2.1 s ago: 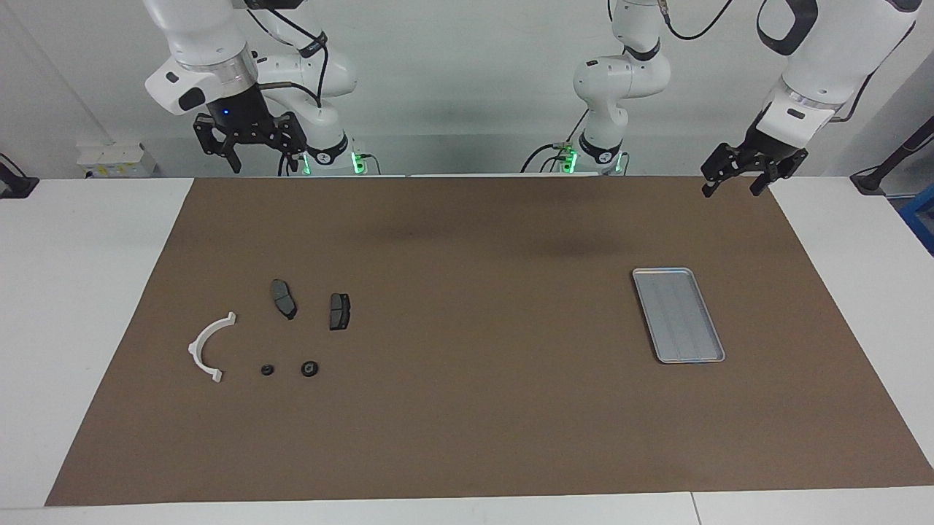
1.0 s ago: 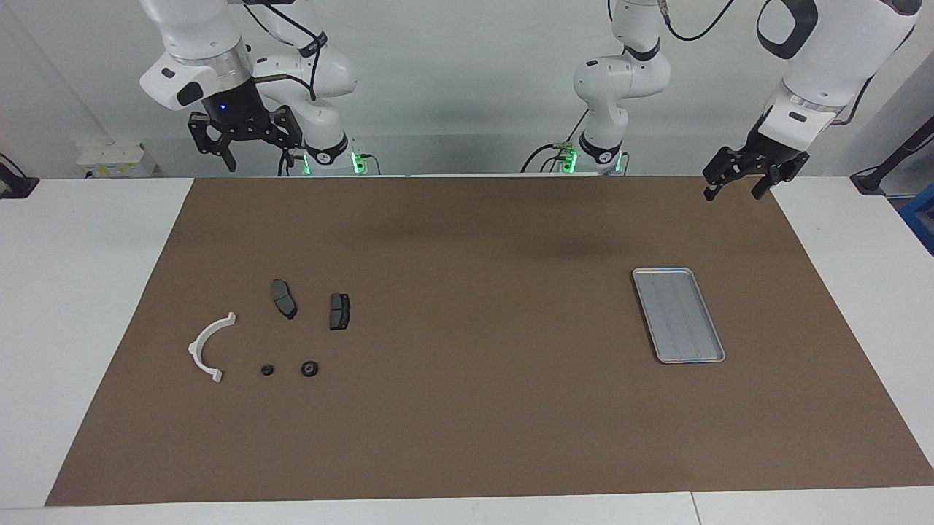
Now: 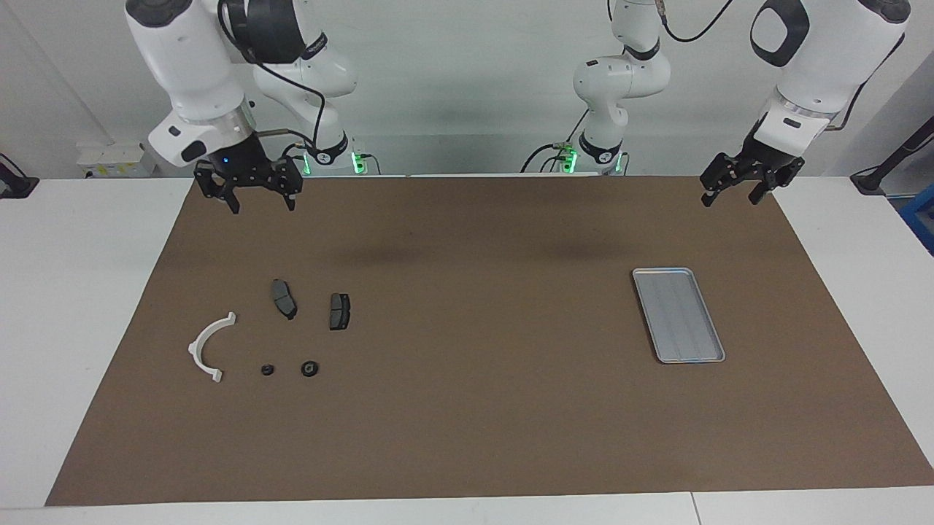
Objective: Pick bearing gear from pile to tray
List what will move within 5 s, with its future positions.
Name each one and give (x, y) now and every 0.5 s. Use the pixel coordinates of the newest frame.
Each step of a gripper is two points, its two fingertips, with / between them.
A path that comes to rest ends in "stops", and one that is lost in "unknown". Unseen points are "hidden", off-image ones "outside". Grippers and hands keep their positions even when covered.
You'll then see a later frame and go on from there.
larger black bearing gear: (309, 369) (309, 369) (309, 369) (309, 369) (309, 369) (309, 369) (309, 369) (309, 369) (371, 282) (486, 243) (522, 262)
robot's right gripper: (243, 223)/(293, 221) (270, 314)/(314, 316) (283, 350)/(325, 354) (290, 363)/(332, 368) (291, 371)/(325, 375) (291, 372)/(324, 376) (302, 373)/(318, 375) (298, 365)/(314, 367) (341, 276)/(359, 279) (490, 230)/(505, 237) (508, 261)/(522, 267)

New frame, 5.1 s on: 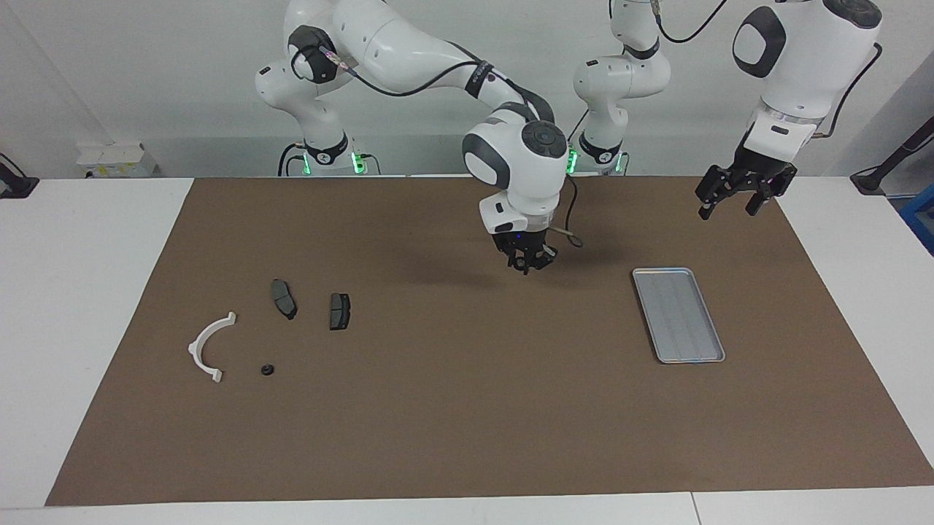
larger black bearing gear: (524, 268) (522, 290) stops
robot's left gripper: (706, 216)/(750, 212) (701, 216)/(744, 212) (698, 219)/(742, 215) (700, 223)/(744, 219) (600, 258)/(642, 250) (549, 302)/(588, 294) (515, 319)/(551, 308) (507, 312)/(542, 300) (509, 306)/(542, 294) (494, 299)/(528, 287) (497, 299)/(528, 288)
robot's right gripper: (513, 267)/(526, 274) (513, 292)/(526, 299) (507, 292)/(522, 299) (453, 271)/(490, 293) (287, 282)/(339, 287) (245, 329)/(293, 328) (242, 353)/(287, 352) (245, 366)/(288, 365) (249, 367)/(288, 369) (249, 371)/(284, 373) (260, 375)/(272, 376)

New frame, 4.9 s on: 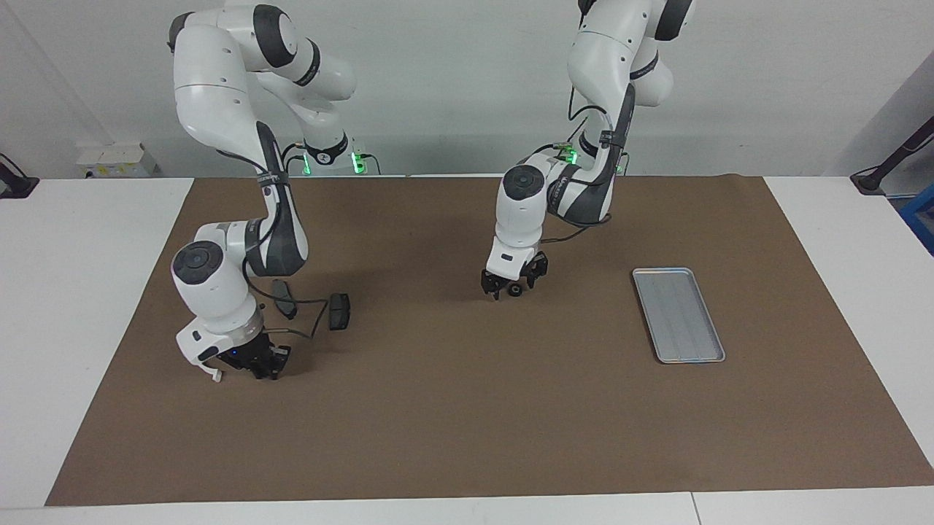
larger black bearing gear: (515, 290) (515, 290) (527, 291) (590, 294) (714, 289) (741, 281) (690, 274) (676, 276) (666, 287) stops
smaller black bearing gear: (267, 369) (266, 368) (251, 340) (262, 277) (369, 235) (475, 242) (498, 280) (506, 300) stops
robot's left gripper: (496, 299)/(528, 288) (499, 298)/(530, 287) (510, 296)/(522, 292) (587, 295)/(602, 291) (725, 290)/(743, 288) (733, 285)/(749, 284) (684, 274)/(698, 273) (673, 279)/(686, 277) (659, 294)/(672, 292) (656, 296)/(674, 294) (667, 289)/(705, 284)
robot's right gripper: (259, 375)/(273, 376) (261, 375)/(272, 376) (242, 345)/(254, 346) (249, 276)/(262, 275) (371, 231)/(383, 233) (479, 243)/(489, 247) (499, 287)/(507, 291) (500, 302)/(508, 307) (492, 298)/(514, 309) (481, 294)/(514, 313) (427, 316)/(465, 333)

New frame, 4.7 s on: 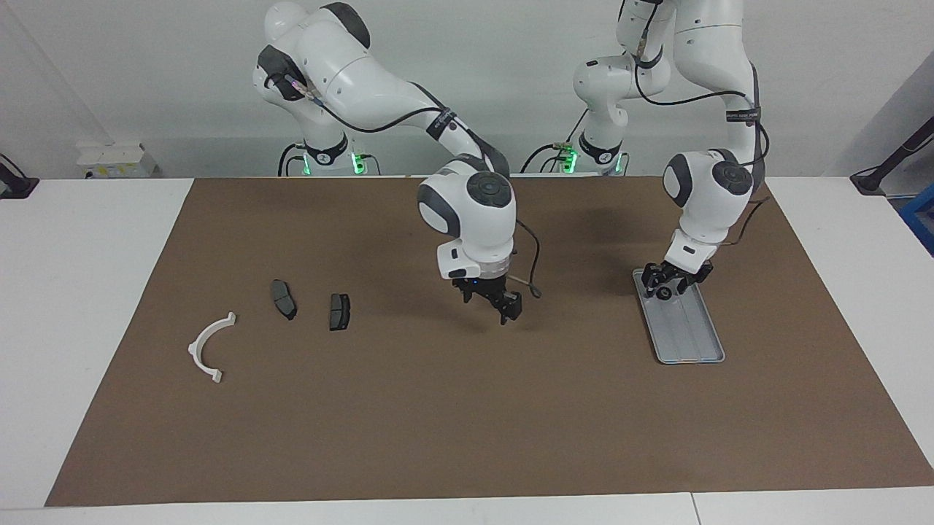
smaller black bearing gear: (506, 300) (506, 300) (506, 300) (506, 300) (506, 300) (506, 300) (506, 300) (506, 300) (506, 300) (509, 302) (543, 303)
robot's left gripper: (652, 295)/(681, 292) (674, 284)/(714, 278) (586, 284)/(627, 277) (526, 300)/(565, 292) (516, 315)/(553, 304) (487, 303)/(524, 293) (490, 303)/(526, 293) (492, 302)/(524, 293) (495, 304)/(519, 297) (504, 305)/(514, 302) (525, 309)/(535, 307)
robot's right gripper: (465, 304)/(499, 323) (413, 317)/(452, 333) (361, 321)/(405, 328) (278, 307)/(327, 306) (224, 244)/(277, 241) (216, 184)/(271, 181) stops

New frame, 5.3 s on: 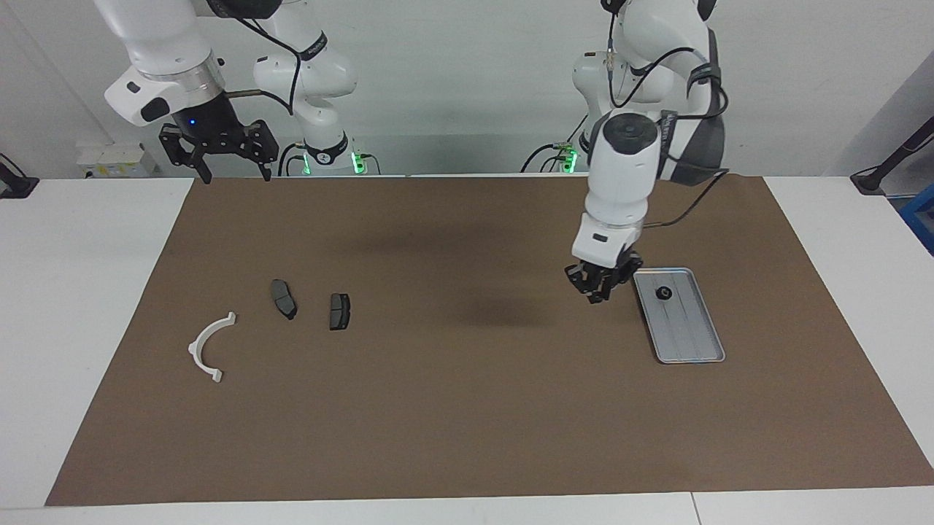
smaller black bearing gear: (595, 299) (720, 290) (714, 302) (655, 324) (665, 326) (675, 325) stops
robot's left gripper: (593, 301)/(604, 298) (742, 284)/(754, 282) (717, 300)/(729, 299) (651, 328)/(661, 327) (662, 328)/(671, 327) (678, 327)/(688, 326) (674, 326)/(684, 325) (673, 326)/(683, 325) (666, 326)/(689, 323) (690, 312)/(725, 308) (711, 265)/(759, 257)

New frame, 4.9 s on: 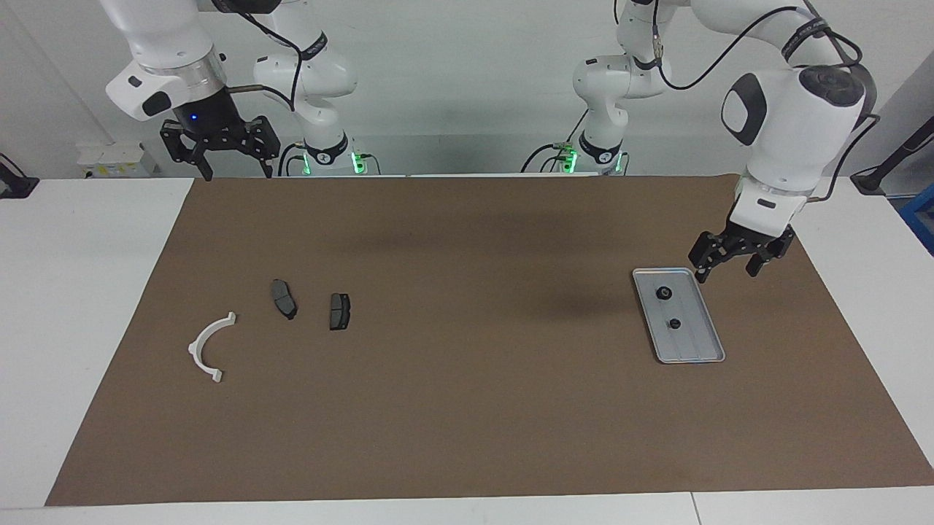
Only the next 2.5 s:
robot's left gripper: (704, 279)/(751, 272) (707, 213)/(756, 206) (714, 206)/(760, 197) (734, 202)/(780, 192) (717, 216)/(762, 207) (702, 200)/(746, 193)

